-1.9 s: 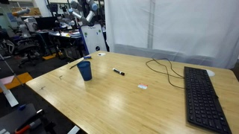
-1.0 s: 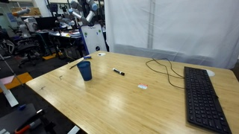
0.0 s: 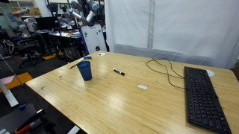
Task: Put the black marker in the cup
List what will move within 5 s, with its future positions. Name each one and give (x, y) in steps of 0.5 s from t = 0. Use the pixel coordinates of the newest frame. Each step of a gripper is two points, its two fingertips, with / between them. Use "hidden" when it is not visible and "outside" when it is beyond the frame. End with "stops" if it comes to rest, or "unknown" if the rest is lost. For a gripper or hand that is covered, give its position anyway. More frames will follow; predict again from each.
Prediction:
gripper: (6, 1)/(7, 2) (10, 4)/(7, 4) (47, 12)/(30, 13) (71, 7)/(49, 10) (73, 8)/(51, 10) (87, 23)/(67, 25) (96, 39)/(82, 42) (100, 41)/(88, 45) (100, 39)/(88, 43) (103, 42)/(92, 46) (116, 43)/(106, 47)

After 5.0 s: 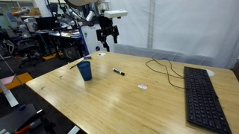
black marker: (119, 72) (119, 72) (119, 72) (119, 72) (119, 72) (119, 72) (119, 72) (119, 72) (119, 71) (120, 70) (119, 65)
gripper: (116, 43)/(106, 47) (121, 52)/(113, 56) (122, 59)/(114, 64) (123, 62)/(115, 67) (123, 62)/(115, 67) (126, 66)/(118, 72) (124, 69)/(116, 74) (127, 71)/(119, 76) (127, 72)/(121, 76) (124, 73)/(123, 74) (126, 65)/(124, 66)

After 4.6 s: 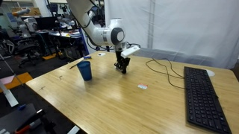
black marker: (120, 70) (119, 64) (117, 58) (116, 53) (113, 53) (105, 53) (103, 53) (102, 53) (97, 51) (91, 48) (88, 52)
gripper: (125, 72)/(123, 73) (126, 63)/(124, 64) (124, 58)/(122, 59) (120, 51)/(118, 52) (117, 50)/(114, 51) (109, 49)/(107, 50) (108, 50)/(106, 51) (108, 50)/(106, 51) (103, 48)/(101, 49) (92, 42)/(89, 42) (93, 50)/(91, 51)

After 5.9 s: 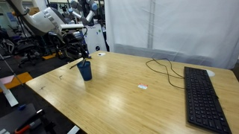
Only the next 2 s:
black marker: (84, 61) (84, 66) (85, 71) stops
gripper: (88, 57)/(85, 57) (88, 55)/(85, 56) (91, 53)/(82, 56) (94, 47)/(82, 51) (104, 41)/(93, 45)

